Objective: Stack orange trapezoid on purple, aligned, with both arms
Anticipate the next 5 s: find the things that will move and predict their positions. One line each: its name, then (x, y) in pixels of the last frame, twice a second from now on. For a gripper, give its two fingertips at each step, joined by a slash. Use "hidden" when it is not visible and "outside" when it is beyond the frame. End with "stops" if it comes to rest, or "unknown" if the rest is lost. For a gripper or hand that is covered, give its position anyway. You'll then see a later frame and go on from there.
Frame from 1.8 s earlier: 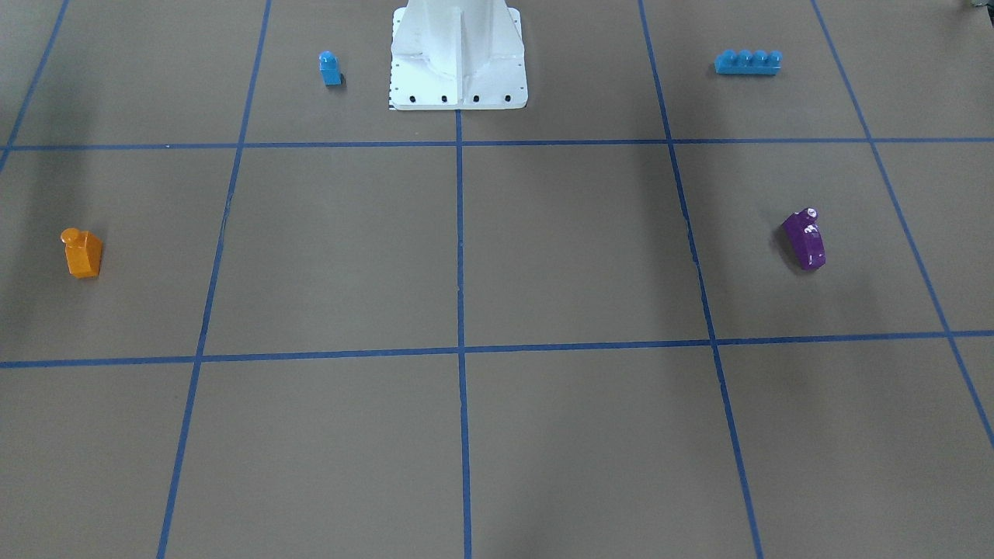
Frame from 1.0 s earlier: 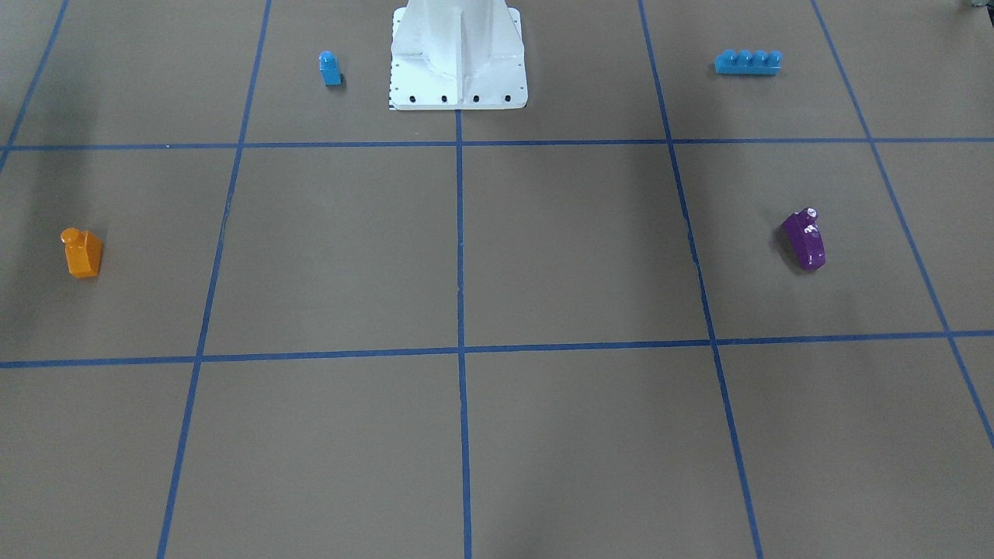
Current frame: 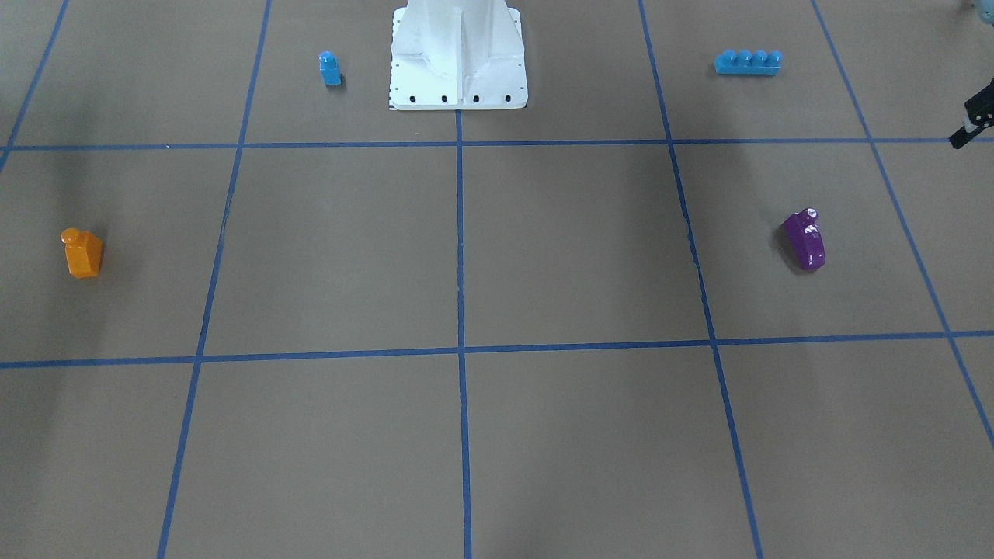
purple trapezoid block: (803, 241) (803, 241) (803, 241) (798, 241) (793, 242) (752, 243) (643, 246) (534, 249) (486, 251) (475, 254) (464, 256)
robot's left gripper: outside/(946, 147) (930, 180)/(878, 177) (870, 216)/(822, 219) (836, 230)/(790, 234) (811, 236)/(792, 237) (779, 239)/(761, 238) (661, 253)/(641, 250) (528, 239)/(507, 235) (475, 246)/(454, 244) (472, 252)/(452, 251) (478, 253)/(449, 251)

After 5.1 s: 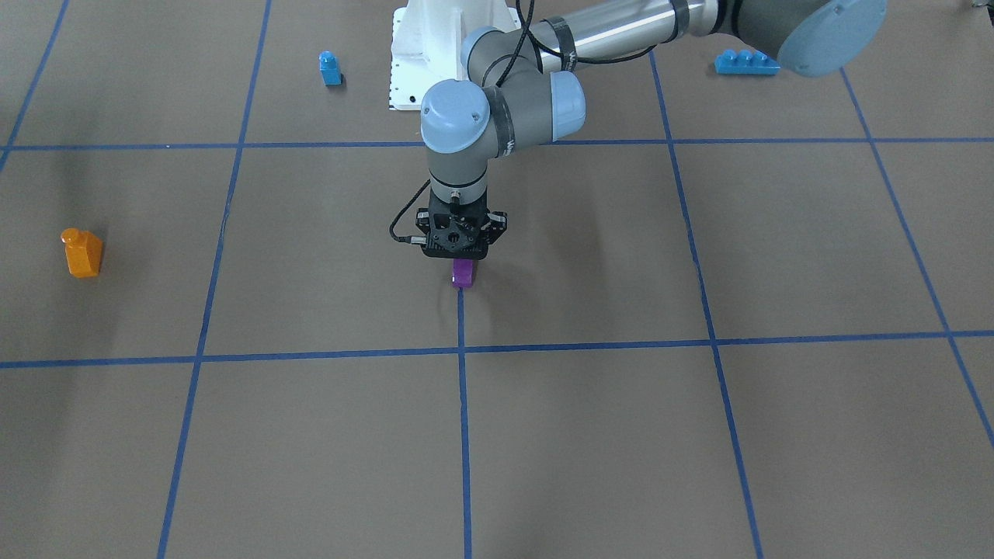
orange trapezoid block: (82, 253) (82, 253) (82, 253) (82, 253) (82, 253) (86, 252) (95, 248) (104, 245) (176, 240) (287, 234) (398, 227)
robot's left gripper: (480, 253)/(447, 251) (495, 246)/(441, 241) (619, 213)/(560, 200) (756, 205)/(697, 178) (768, 205)/(711, 176) (765, 205)/(706, 178) (764, 206)/(705, 179) (774, 203)/(715, 179) (898, 200)/(830, 182) outside/(938, 152) outside/(975, 134)
robot's right gripper: outside outside (18, 186)/outside (68, 221)/(5, 227) (91, 241)/(33, 246) (100, 243)/(53, 246) (97, 244)/(76, 246) (111, 237)/(90, 240) (155, 240)/(135, 241) (265, 236)/(245, 234) (407, 220)/(387, 216)

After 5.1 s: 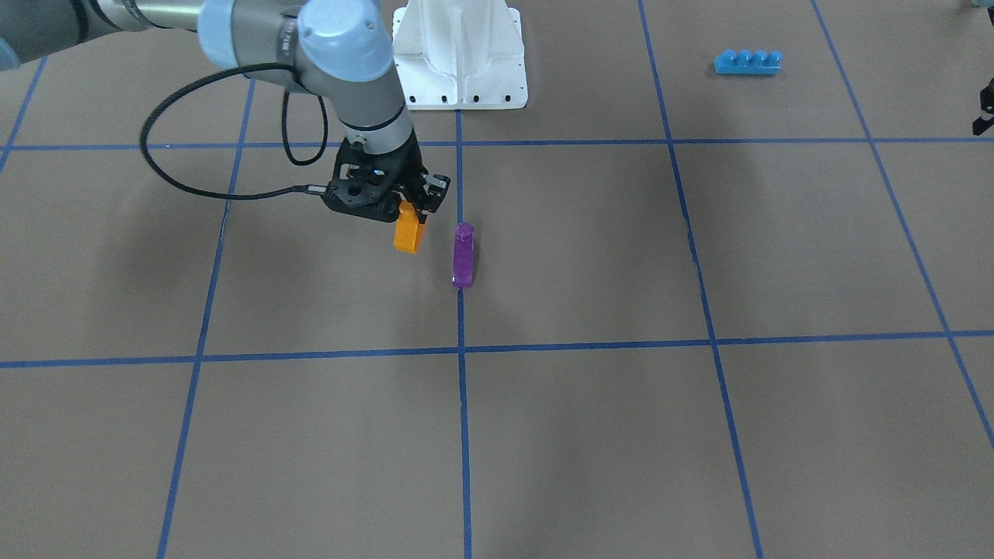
orange trapezoid block: (410, 227) (433, 228) (456, 230) stops
robot's right gripper: (419, 222)/(399, 218) (471, 227)/(452, 222) (475, 226)/(456, 220) (474, 227)/(454, 221) (473, 228)/(454, 222) (473, 229)/(454, 223) (472, 229)/(454, 224) (472, 231)/(454, 226) (487, 235)/(438, 222) (474, 251)/(418, 237) (365, 272)/(302, 263)

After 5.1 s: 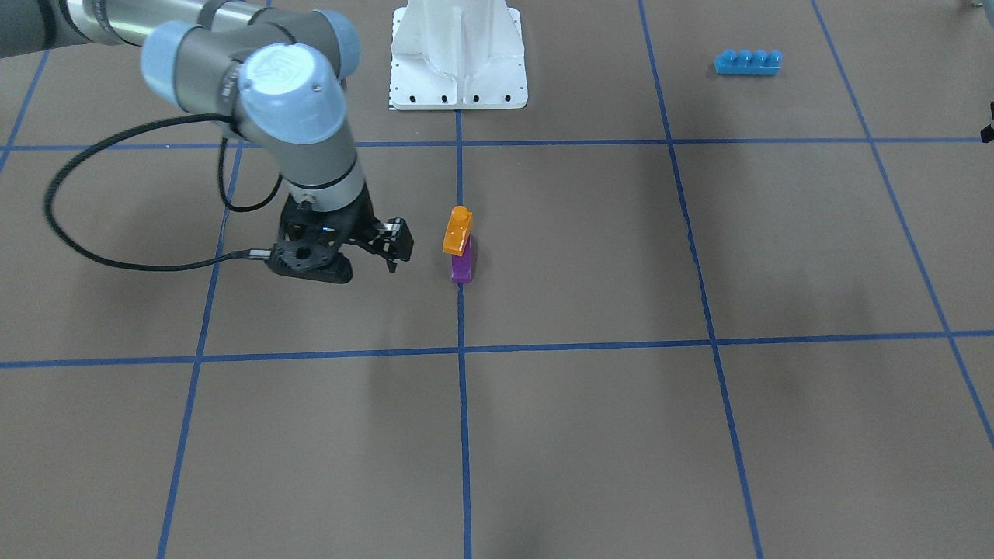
robot's left gripper: outside/(990, 140) outside outside stops
robot's right gripper: (343, 273)/(278, 265) (116, 277)/(38, 281) outside outside outside outside outside stops

